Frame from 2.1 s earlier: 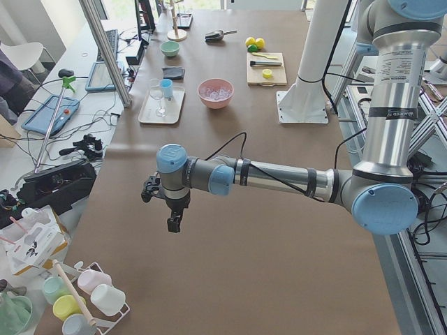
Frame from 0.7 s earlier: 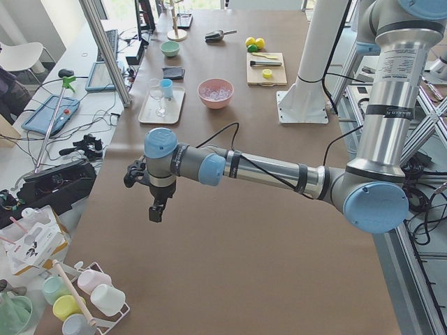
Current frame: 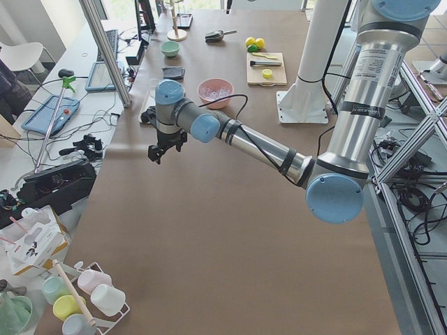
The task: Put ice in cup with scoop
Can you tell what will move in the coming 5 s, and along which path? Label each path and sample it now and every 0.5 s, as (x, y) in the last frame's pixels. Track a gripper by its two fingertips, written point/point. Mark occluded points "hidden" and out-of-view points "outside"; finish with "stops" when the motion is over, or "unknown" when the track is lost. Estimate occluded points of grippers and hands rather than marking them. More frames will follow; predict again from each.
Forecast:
metal scoop: (218, 36) (218, 36) (218, 36) (218, 36) (217, 36) (217, 36) (212, 34) (207, 32) (203, 30) (201, 30) (199, 31)
robot's left gripper: (158, 163)/(177, 152) (177, 146)/(197, 142) (196, 139)/(214, 139) (205, 134)/(221, 135) (212, 123)/(229, 124) (213, 118)/(229, 119) (211, 116)/(227, 117) (208, 115)/(224, 115) (205, 112)/(221, 111) stops
robot's right gripper: (228, 19)/(229, 14) (228, 27)/(229, 23) (230, 33)/(231, 28) (231, 38)/(232, 33) (232, 41)/(233, 36) (233, 42)/(233, 38) (233, 41)/(233, 40) (228, 39)/(227, 37) (220, 37)/(219, 35) (219, 34)/(218, 33) (217, 34)/(215, 33)

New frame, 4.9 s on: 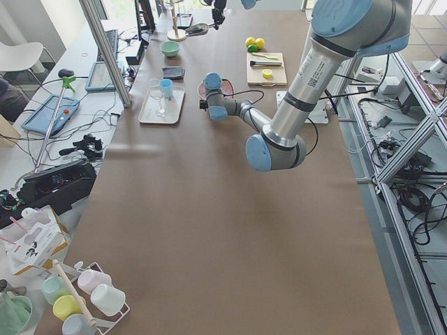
metal scoop: (199, 29) (201, 39) (202, 48) (206, 56) (211, 63) (213, 69) (216, 75) (217, 78) (215, 80) (214, 82) (213, 84)
robot's right gripper: (218, 34)/(216, 32) (214, 36)/(212, 35) (216, 42)/(214, 41) (223, 44)/(219, 43) (223, 46)/(220, 45) (221, 53)/(218, 52) (224, 57)/(221, 57) (224, 60)/(220, 60) (223, 66)/(219, 65) (224, 69)/(221, 68) (224, 75)/(221, 74)

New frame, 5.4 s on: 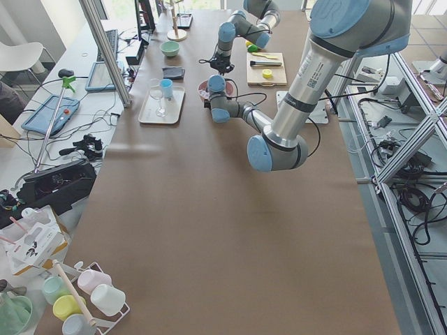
metal scoop: (212, 86) (211, 86) (209, 85) (208, 85) (206, 80) (199, 74) (190, 67) (184, 65) (178, 66) (174, 66) (173, 65)
clear ice cube: (204, 94) (204, 103) (204, 112) (204, 121) stops
robot's left gripper: (210, 109)/(226, 108) (210, 109)/(225, 108) (210, 109)/(226, 108) (210, 108)/(225, 108) (210, 108)/(225, 108) (210, 108)/(225, 108) (209, 108)/(224, 108) (206, 109)/(222, 108) (202, 110)/(218, 109) (200, 112)/(216, 111) (198, 116)/(215, 113)
robot's right gripper: (224, 77)/(221, 76) (224, 78)/(221, 77) (223, 80)/(220, 79) (223, 78)/(220, 77) (221, 74)/(218, 73) (220, 71)/(217, 69) (212, 65)/(210, 63) (195, 62)/(193, 61) (193, 62)/(191, 61) (191, 55)/(188, 54) (189, 54)/(186, 53)

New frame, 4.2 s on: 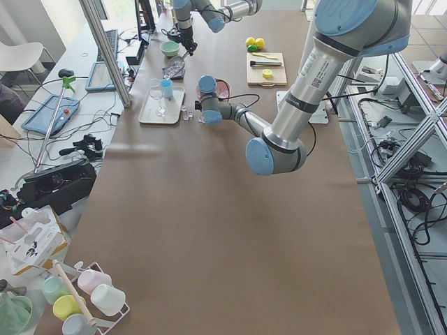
metal scoop: (175, 66) (174, 65) (172, 64) (172, 64) (174, 61) (180, 52) (186, 43) (198, 38) (209, 32) (218, 30) (219, 33)
robot's left gripper: (201, 111)/(217, 110) (200, 113)/(217, 112) (193, 121)/(210, 116) (183, 137)/(200, 128) (179, 155)/(194, 142) (165, 198)/(177, 178) (170, 240)/(180, 216) (171, 242)/(181, 218) (173, 240)/(182, 216) (175, 237)/(184, 213) (175, 236)/(185, 212)
robot's right gripper: (193, 58)/(191, 57) (189, 55)/(187, 53) (189, 54)/(187, 52) (190, 53)/(188, 52) (190, 52)/(188, 50) (194, 46)/(192, 45) (205, 38)/(203, 37) (218, 35)/(217, 34) (230, 32)/(229, 31) (234, 33)/(234, 31) (232, 35)/(232, 32)

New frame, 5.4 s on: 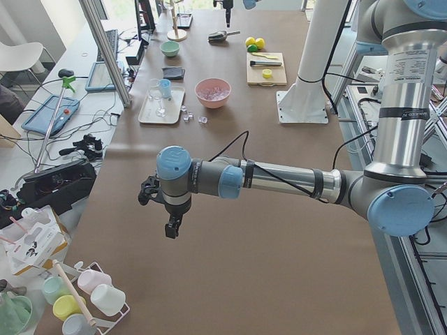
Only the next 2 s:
robot's right gripper: (230, 32)/(230, 26) (227, 26)/(228, 20) (228, 18)/(228, 13) (229, 15)/(230, 9) (229, 14)/(230, 8)

